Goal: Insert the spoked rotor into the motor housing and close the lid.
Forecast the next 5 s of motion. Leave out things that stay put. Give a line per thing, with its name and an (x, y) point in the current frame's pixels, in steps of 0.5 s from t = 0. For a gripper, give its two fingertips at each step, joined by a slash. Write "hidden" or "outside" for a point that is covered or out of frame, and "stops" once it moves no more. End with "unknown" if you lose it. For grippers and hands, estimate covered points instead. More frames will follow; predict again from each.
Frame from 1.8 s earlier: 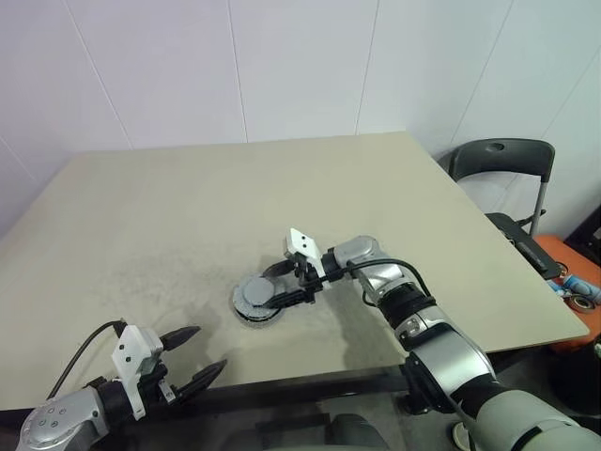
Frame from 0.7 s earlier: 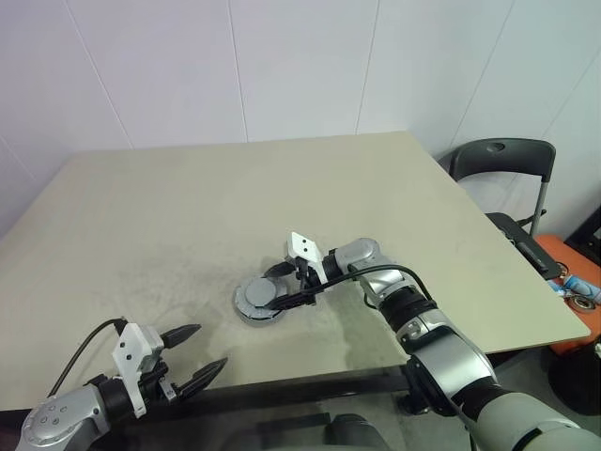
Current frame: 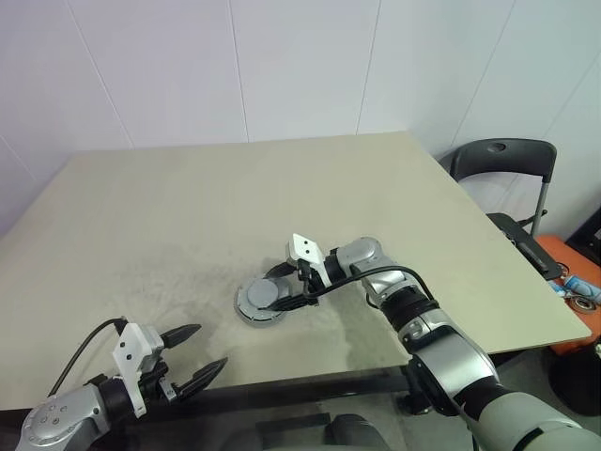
left gripper: (202, 325)/(228, 357) (202, 325)/(228, 357) (203, 325)/(229, 357) (204, 326)/(229, 358) (204, 328)/(230, 360) (209, 315)/(234, 348) (231, 302)/(244, 319) (245, 302)/(249, 308) (251, 306)/(253, 308) (252, 304)/(254, 306) (253, 301)/(254, 303)
right gripper: (264, 276)/(265, 309) (264, 278)/(266, 310) (262, 277)/(264, 310) (261, 278)/(263, 310) (261, 279)/(263, 311) (261, 279)/(263, 311) (261, 279)/(264, 311) (262, 279)/(264, 311) (263, 279)/(265, 311) (270, 278)/(272, 312) (280, 273)/(281, 307)

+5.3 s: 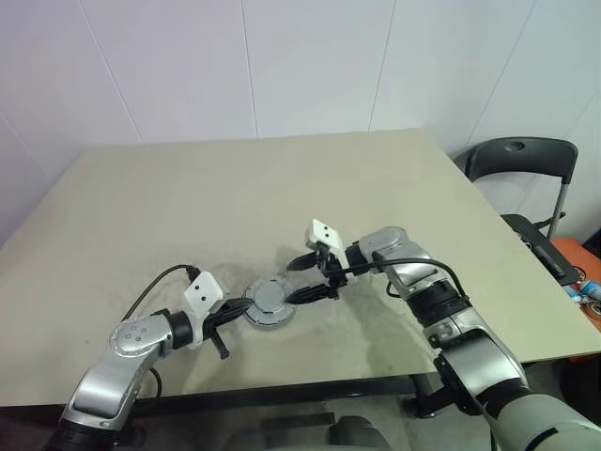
left gripper: (253, 300)/(254, 302) (254, 306)/(256, 308) (215, 301)/(216, 303) (186, 315)/(187, 317) (210, 300)/(211, 302) (246, 290)/(248, 293) (250, 299)/(251, 302) stops
right gripper: (285, 269)/(284, 301) (310, 261)/(305, 290) (275, 264)/(272, 303) (268, 274)/(263, 313) (287, 264)/(283, 298) (305, 273)/(296, 299) (304, 291)/(294, 303) (287, 298)/(285, 300) (285, 291)/(284, 293) (283, 284)/(282, 286) (281, 284)/(280, 286)

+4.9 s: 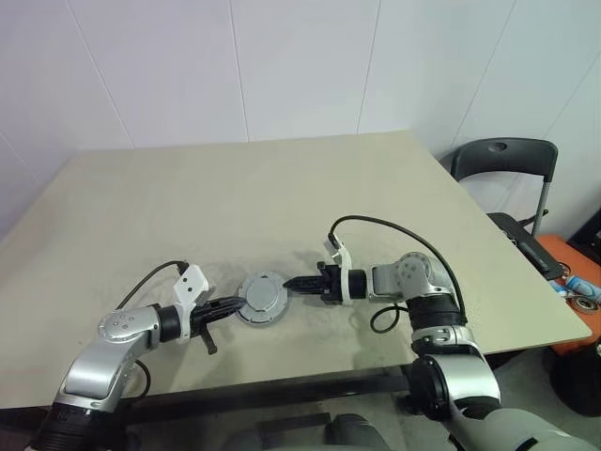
left gripper: (245, 299)/(247, 302) (248, 299)/(249, 302) (253, 303)/(254, 304) (253, 303)/(254, 305) (244, 306)/(245, 309) (223, 316)/(224, 319) (202, 325)/(203, 328) (201, 331)/(202, 333) (199, 333)/(200, 335) (201, 329)/(202, 332) (203, 326)/(204, 329)
right gripper: (283, 284)/(282, 286) (276, 284)/(274, 286) (277, 293)/(276, 295) (276, 293)/(274, 295) (272, 290)/(269, 298) (270, 280)/(266, 305) (268, 270)/(262, 311) (266, 274)/(260, 311) (265, 279)/(259, 312) stops

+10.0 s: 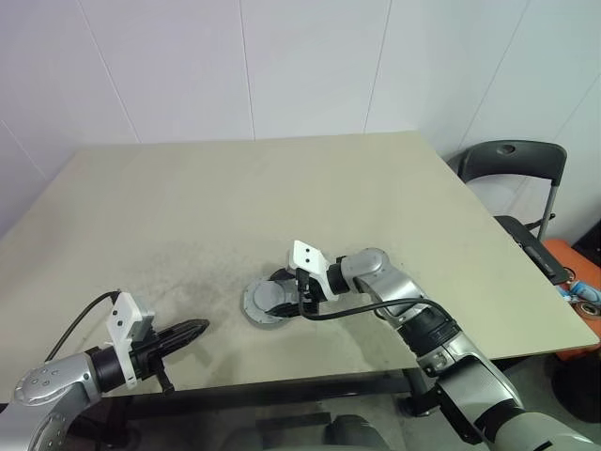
left gripper: (208, 320)/(209, 323) (212, 318)/(213, 321) (233, 307)/(234, 309) (252, 303)/(254, 305) (254, 299)/(256, 301) (254, 298)/(256, 301) (255, 299)/(257, 301) (256, 299)/(258, 302) (256, 298)/(257, 301) (252, 297)/(253, 299) (248, 294)/(249, 297)
right gripper: (269, 279)/(264, 313) (268, 279)/(264, 313) (269, 280)/(265, 313) (269, 280)/(265, 313) (271, 277)/(267, 310) (278, 262)/(271, 296) (298, 275)/(295, 283) (293, 290)/(292, 291) (282, 293)/(281, 295) stops

